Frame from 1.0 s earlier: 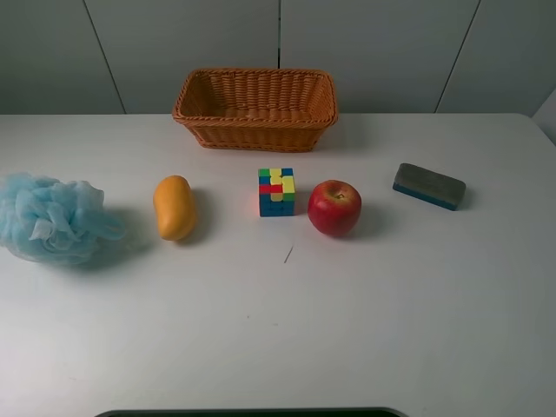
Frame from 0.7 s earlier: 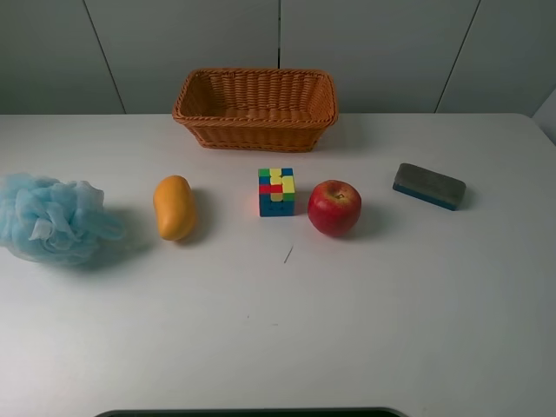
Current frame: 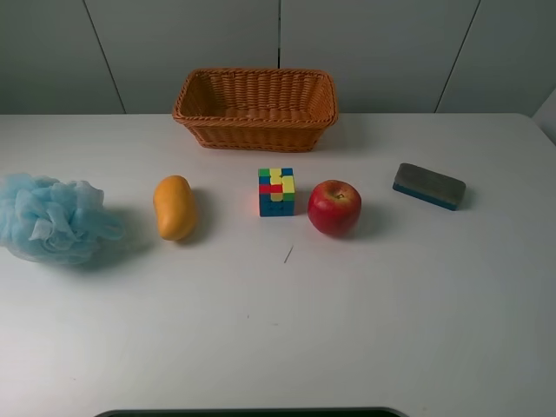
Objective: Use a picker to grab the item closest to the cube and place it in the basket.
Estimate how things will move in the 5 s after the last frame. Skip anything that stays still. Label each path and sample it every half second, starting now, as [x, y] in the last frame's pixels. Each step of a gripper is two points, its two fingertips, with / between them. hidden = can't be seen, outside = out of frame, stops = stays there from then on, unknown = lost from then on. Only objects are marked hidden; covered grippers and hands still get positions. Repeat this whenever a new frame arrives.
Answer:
red apple: [334, 208] [334, 208] [334, 208] [334, 208] [334, 208] [335, 206] [332, 145] [289, 24] [270, 43] [259, 87] [258, 96]
black robot gripper: outside [477, 105]/[482, 98] [374, 172]/[392, 156] [351, 198]/[367, 176] [328, 223]/[341, 196] [328, 222]/[341, 196] [327, 165]/[339, 136] [285, 34]/[296, 23] [263, 51]/[276, 37] [250, 91]/[264, 71] [247, 72]/[263, 57]

